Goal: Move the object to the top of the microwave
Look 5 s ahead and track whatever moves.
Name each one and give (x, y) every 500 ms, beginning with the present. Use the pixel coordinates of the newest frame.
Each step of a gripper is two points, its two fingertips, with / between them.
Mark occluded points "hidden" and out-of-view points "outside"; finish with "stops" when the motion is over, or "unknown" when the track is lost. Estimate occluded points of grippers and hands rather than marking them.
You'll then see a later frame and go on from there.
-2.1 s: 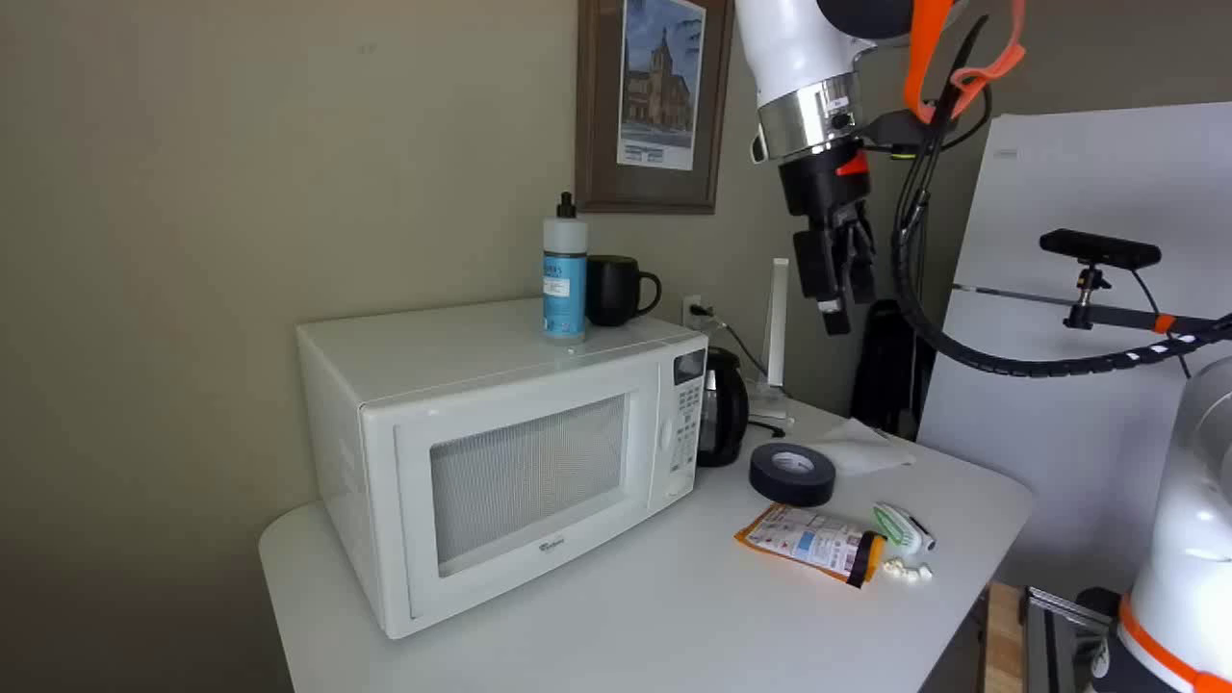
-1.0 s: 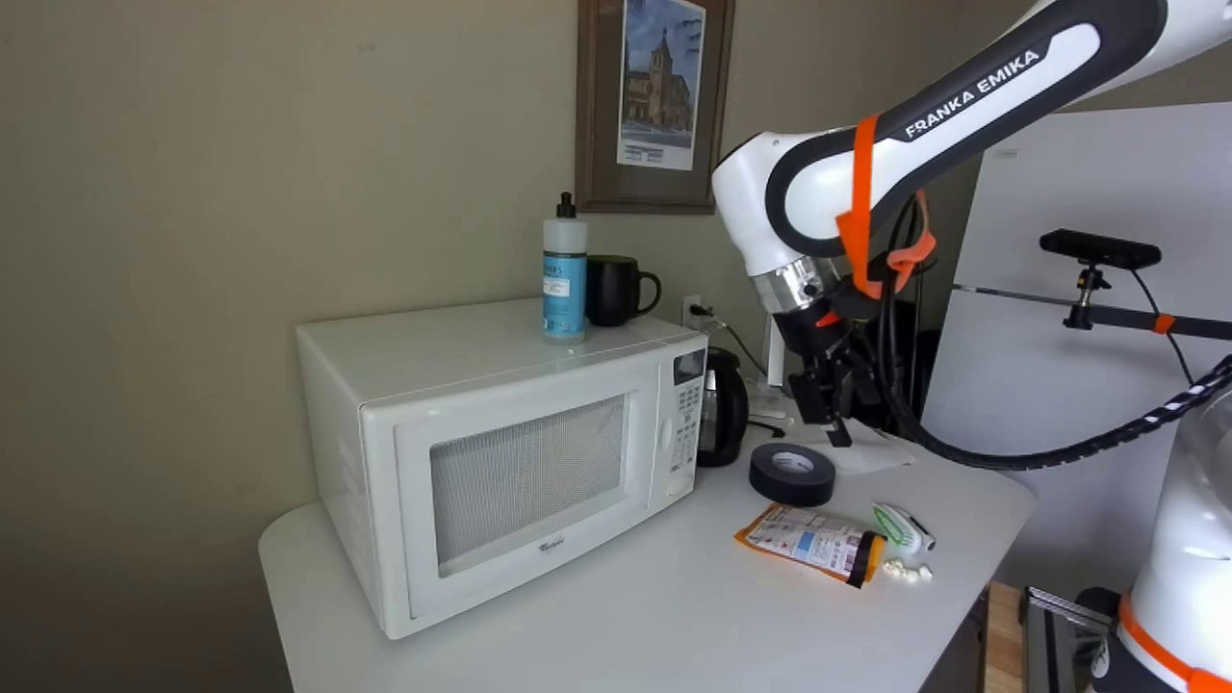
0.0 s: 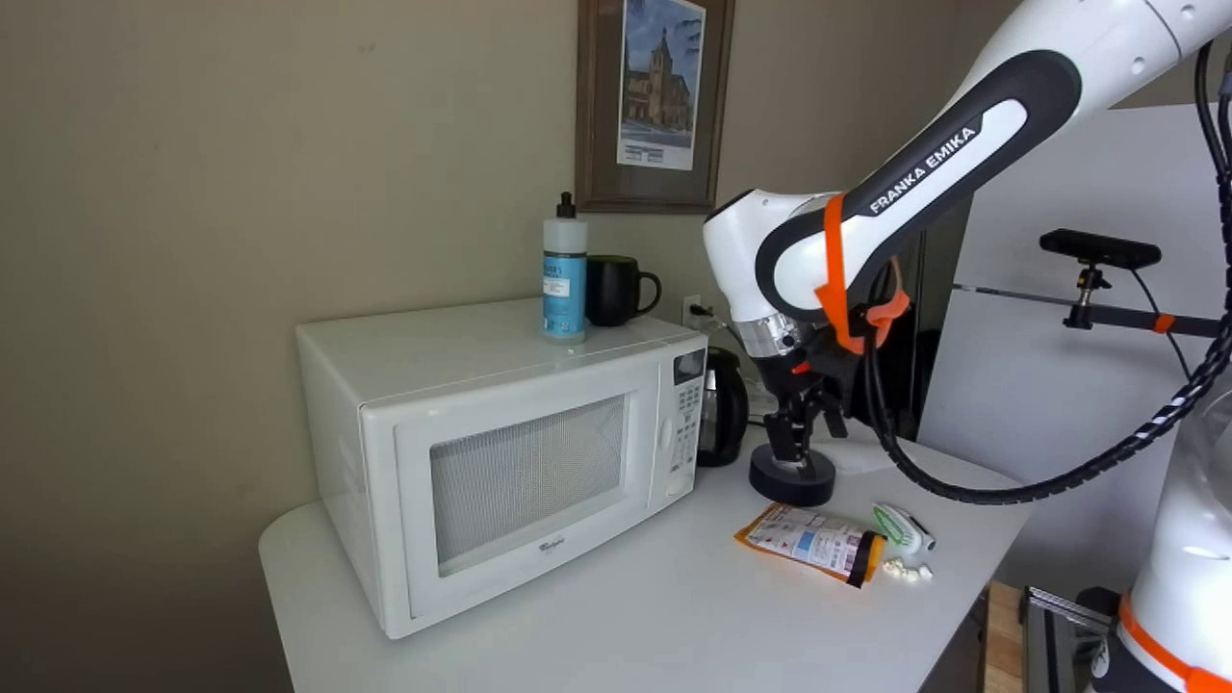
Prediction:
orange and white snack pouch: (810, 543) (810, 543) (810, 543) (810, 543) (810, 543) (810, 543) (812, 542) (819, 536) (810, 542) (777, 534) (739, 527)
gripper: (838, 438)/(811, 478) (817, 483)/(798, 526) (817, 493)/(798, 535) (812, 500)/(787, 543) (783, 501)/(769, 549) (776, 518)/(763, 562) (783, 524)/(772, 557) (792, 535)/(789, 544) (788, 541)/(787, 542) (745, 516)/(744, 517) (718, 507)/(718, 508)

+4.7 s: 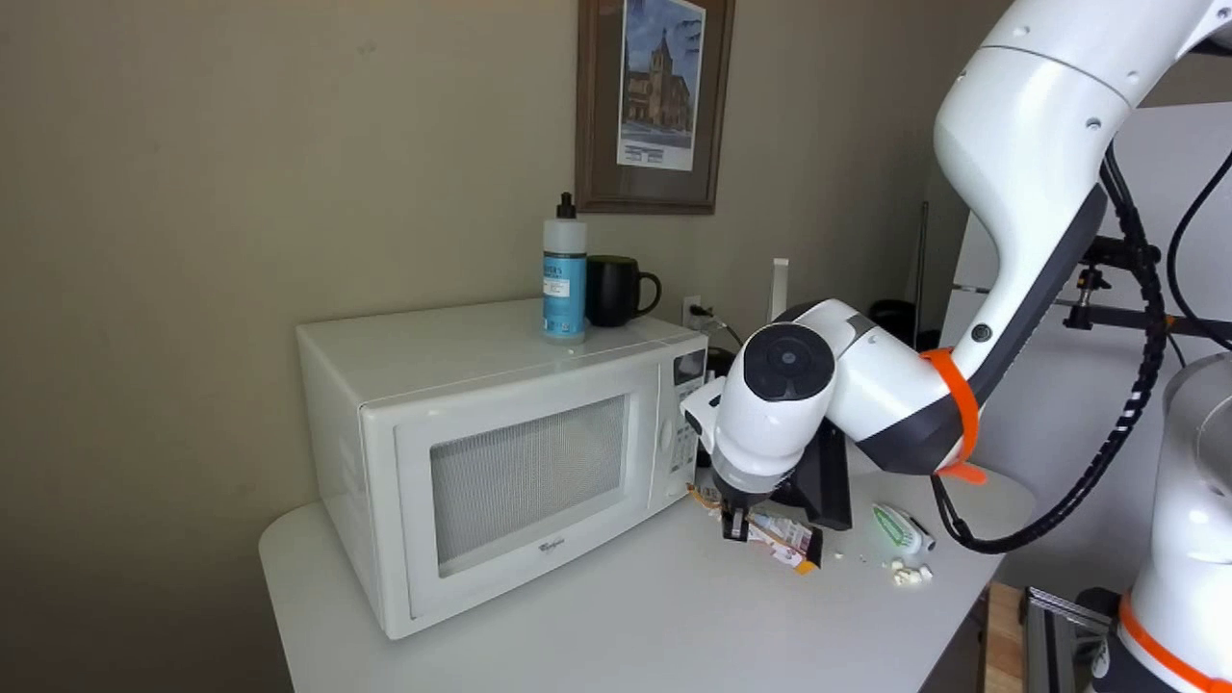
orange and white snack pouch: (757, 527) (731, 527) (632, 546) (496, 525) (330, 408) (223, 268) (238, 170) (384, 153) (478, 180) (514, 200) (513, 235)
gripper: (726, 511)/(726, 512) (712, 508)/(712, 509) (606, 531)/(606, 532) (475, 508)/(475, 509) (356, 413)/(356, 414) (180, 179)/(180, 181) (226, 147)/(225, 149) (401, 110)/(400, 111) (495, 153)/(495, 153) (528, 168)/(527, 168) (522, 198)/(522, 198)

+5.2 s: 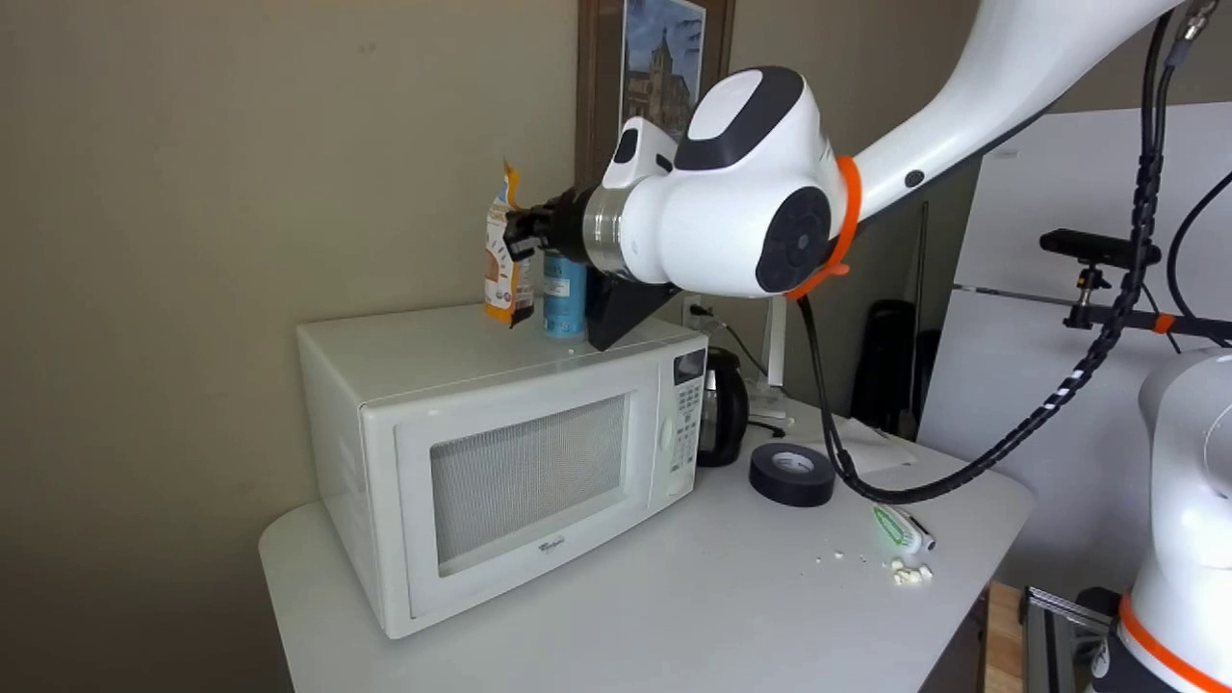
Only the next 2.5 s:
orange and white snack pouch: (508, 252) (473, 277) (467, 265) (453, 277) (446, 288) (443, 293)
gripper: (508, 220)/(507, 220) (468, 242)/(467, 242) (464, 227)/(463, 227) (442, 245)/(441, 246) (435, 255)/(426, 261) (445, 236)/(401, 264)

